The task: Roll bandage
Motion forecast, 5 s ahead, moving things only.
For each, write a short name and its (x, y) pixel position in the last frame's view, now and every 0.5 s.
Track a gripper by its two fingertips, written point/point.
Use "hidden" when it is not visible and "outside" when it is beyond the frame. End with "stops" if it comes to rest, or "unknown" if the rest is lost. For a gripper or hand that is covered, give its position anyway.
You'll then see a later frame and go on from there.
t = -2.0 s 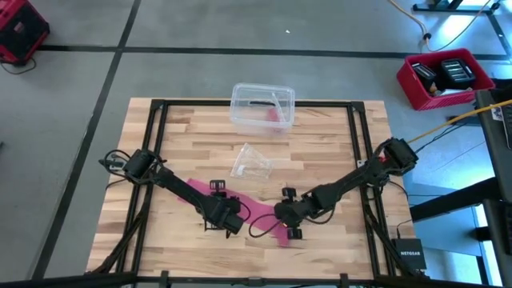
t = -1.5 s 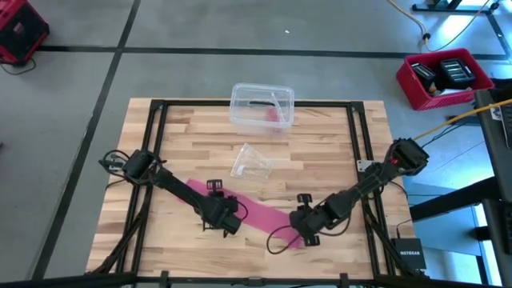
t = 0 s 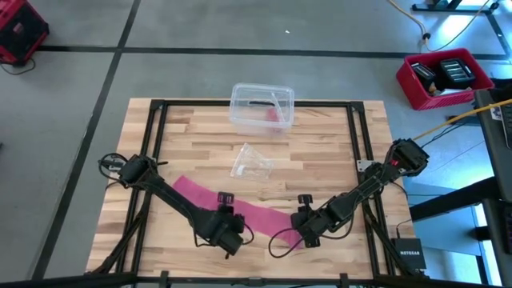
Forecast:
pink bandage: (238, 212) (235, 214) (235, 214) (234, 214) (237, 215) (242, 215) (219, 207) stops
robot's left gripper: (233, 210)/(232, 215) (267, 218)/(266, 223) (267, 220)/(266, 224) (266, 218)/(265, 222) (251, 212)/(250, 216) (246, 213)/(245, 217) (248, 214)/(247, 218) (249, 211)/(248, 216) (250, 205)/(250, 210) (248, 223)/(247, 234) (261, 244)/(261, 252)
robot's right gripper: (300, 229)/(299, 221) (299, 228)/(298, 220) (296, 228)/(294, 219) (289, 234)/(287, 226) (303, 237)/(302, 229) (316, 238)/(315, 229) (322, 240)/(321, 232) (295, 225)/(295, 216) (289, 217)/(289, 208) stops

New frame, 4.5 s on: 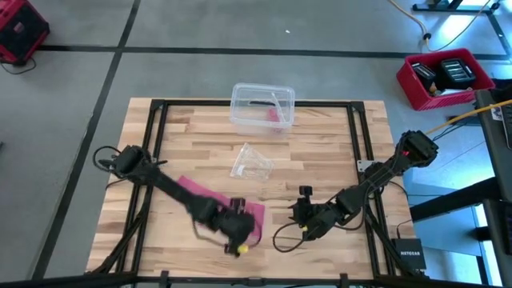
pink bandage: (218, 205) (218, 205) (218, 205) (218, 205) (219, 204) (220, 204) (222, 204) (222, 204) (224, 205) (240, 213) (254, 215)
robot's left gripper: (248, 223)/(247, 234) (261, 244)/(261, 252) (254, 231)/(254, 237) (255, 225)/(256, 231) (250, 221)/(251, 227) (251, 221)/(252, 227) (251, 220)/(253, 226) (253, 214)/(255, 220) (255, 218)/(255, 219) (263, 228)/(263, 229) (264, 219)/(264, 219)
robot's right gripper: (289, 217)/(289, 208) (290, 219)/(289, 211) (290, 220)/(290, 211) (287, 220)/(287, 211) (271, 199)/(273, 191) (263, 198)/(264, 190) (264, 206)/(265, 198) (266, 212)/(267, 205) (273, 211)/(274, 204) (303, 213)/(301, 204) (300, 220)/(297, 210)

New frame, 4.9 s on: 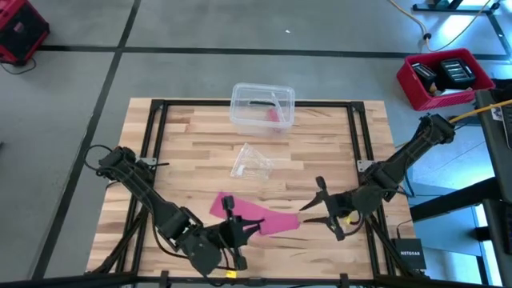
pink bandage: (254, 215) (254, 214) (282, 238) (282, 237) (282, 236) (282, 231) (277, 210) (275, 197) (276, 196) (275, 196) (275, 203)
robot's left gripper: (264, 220)/(265, 220) (265, 215)/(265, 215) (257, 217)/(257, 217) (251, 261)/(251, 261) (249, 243)/(249, 244) (255, 232)/(255, 233) (248, 189)/(248, 189) (251, 178)/(252, 179) (251, 177)/(252, 178) (252, 178)/(253, 179) (250, 191)/(251, 192)
robot's right gripper: (302, 221)/(299, 211) (288, 228)/(286, 219) (312, 247)/(312, 246) (316, 189)/(316, 189) (302, 220)/(302, 218) (325, 218)/(320, 200) (307, 208)/(307, 190) (288, 218)/(291, 204) (281, 219)/(286, 207) (280, 192)/(288, 182) (287, 187)/(287, 186)

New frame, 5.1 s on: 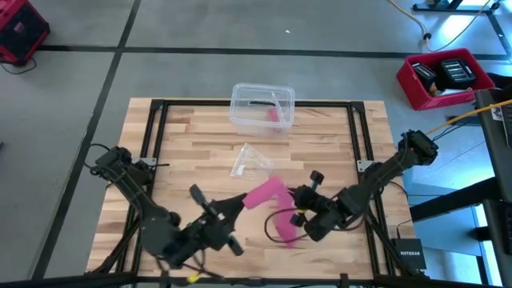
pink bandage: (274, 205) (263, 231) (260, 231) (261, 218) (261, 205) (265, 188) (264, 181) (259, 184) (262, 196) (268, 221) (275, 229)
robot's left gripper: (246, 194)/(246, 195) (228, 223)/(228, 225) (237, 228)/(237, 229) (236, 230)/(237, 232) (238, 205)/(238, 207) (238, 163)/(239, 165) (239, 161)/(240, 163) (234, 174)/(235, 176) (235, 187)/(236, 188) (249, 216)/(249, 218) (263, 232)/(263, 234)
robot's right gripper: (288, 191)/(288, 191) (294, 214)/(294, 214) (266, 212)/(266, 209) (271, 194)/(273, 176) (317, 233)/(313, 213) (299, 244)/(299, 226) (281, 220)/(284, 203) (288, 204)/(288, 203) (287, 214)/(287, 211) (305, 243)/(301, 229) (310, 240)/(308, 222)

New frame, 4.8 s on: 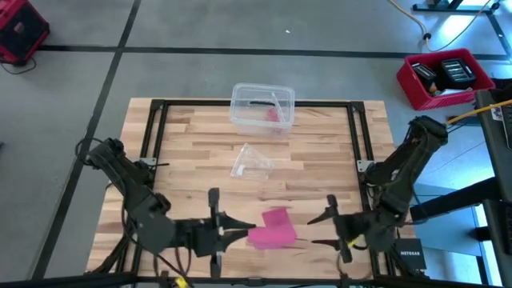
pink bandage: (273, 230) (278, 226) (283, 222) (288, 218) (287, 222) (286, 227) (284, 233) (282, 239) (282, 241) (282, 241) (282, 236)
robot's left gripper: (256, 227)/(256, 229) (268, 224)/(268, 225) (274, 213)/(274, 215) (273, 196)/(274, 197) (273, 202)/(274, 203) (272, 212)/(272, 213) (271, 216)/(271, 217) (274, 249)/(274, 250) stops
robot's right gripper: (311, 241)/(308, 224) (310, 248)/(306, 229) (296, 240)/(295, 230) (288, 242)/(288, 241) (287, 243)/(286, 241) (291, 242)/(291, 230) (315, 251)/(312, 228) (316, 252)/(314, 232) (306, 260)/(305, 241) (308, 264)/(306, 244) (301, 259)/(299, 247)

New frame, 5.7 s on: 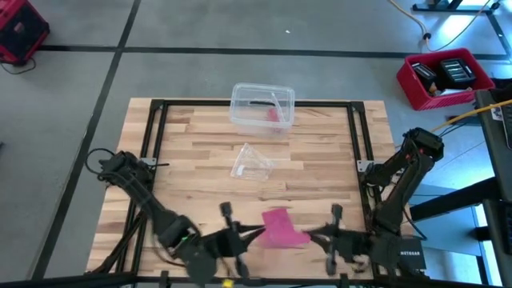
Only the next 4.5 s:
pink bandage: (282, 230) (279, 230) (259, 224) (251, 220) stops
robot's left gripper: (263, 227)/(264, 228) (244, 223)/(246, 228) (222, 228)/(225, 236) (223, 229)/(227, 236) (228, 210)/(232, 214) (217, 226)/(220, 230) (220, 228)/(224, 233) (225, 230)/(228, 234) (232, 242)/(235, 248) (230, 242)/(232, 247)
robot's right gripper: (302, 238)/(302, 236) (293, 231)/(293, 230) (261, 211)/(261, 210) (247, 208)/(247, 207) (247, 210)/(248, 209) (244, 217)/(244, 216) (238, 229)/(239, 224) (242, 236)/(243, 222) (269, 238)/(266, 226) (273, 235)/(272, 222)

